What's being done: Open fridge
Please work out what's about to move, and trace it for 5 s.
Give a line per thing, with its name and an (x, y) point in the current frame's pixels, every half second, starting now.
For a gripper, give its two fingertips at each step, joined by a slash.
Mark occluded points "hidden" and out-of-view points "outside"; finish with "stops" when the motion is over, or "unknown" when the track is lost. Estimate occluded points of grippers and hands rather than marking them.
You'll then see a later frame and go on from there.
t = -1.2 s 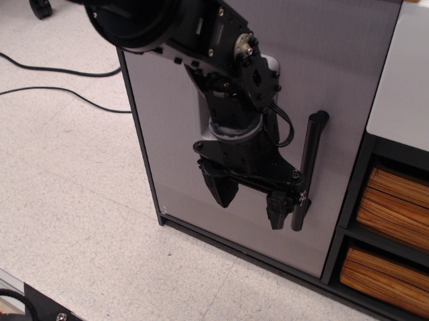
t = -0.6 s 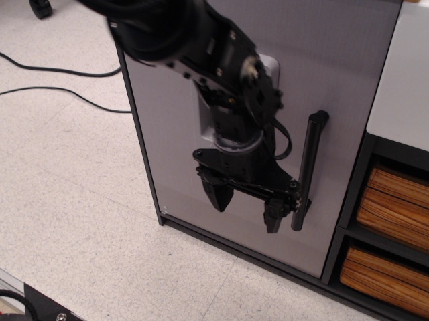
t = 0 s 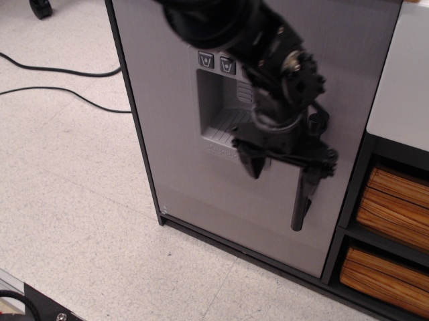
gray toy fridge door with black handle: (249, 112) (249, 112) (249, 112) (249, 112) (245, 120) (237, 127) (229, 135) (223, 141) stops
black robot gripper: (256, 178)/(305, 198) (285, 155)/(338, 169) (290, 139)/(341, 153) (300, 136)/(329, 144) (290, 148)/(310, 156) (250, 165)/(279, 179) (209, 182)/(248, 203) (182, 207)/(230, 235) (234, 255)/(288, 290) (319, 274)/(379, 310) (348, 247)/(406, 277)

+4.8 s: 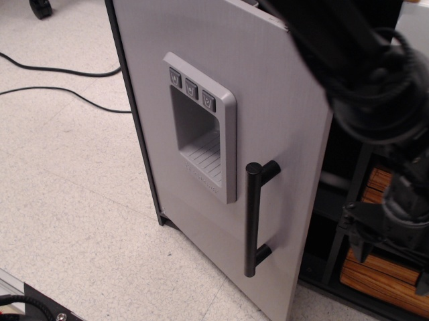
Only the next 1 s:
gray toy fridge door with black handle: (225, 139) (219, 143) (212, 147)
black robot gripper: (360, 262)/(420, 294) (331, 225)/(387, 251) (301, 187)/(354, 207)

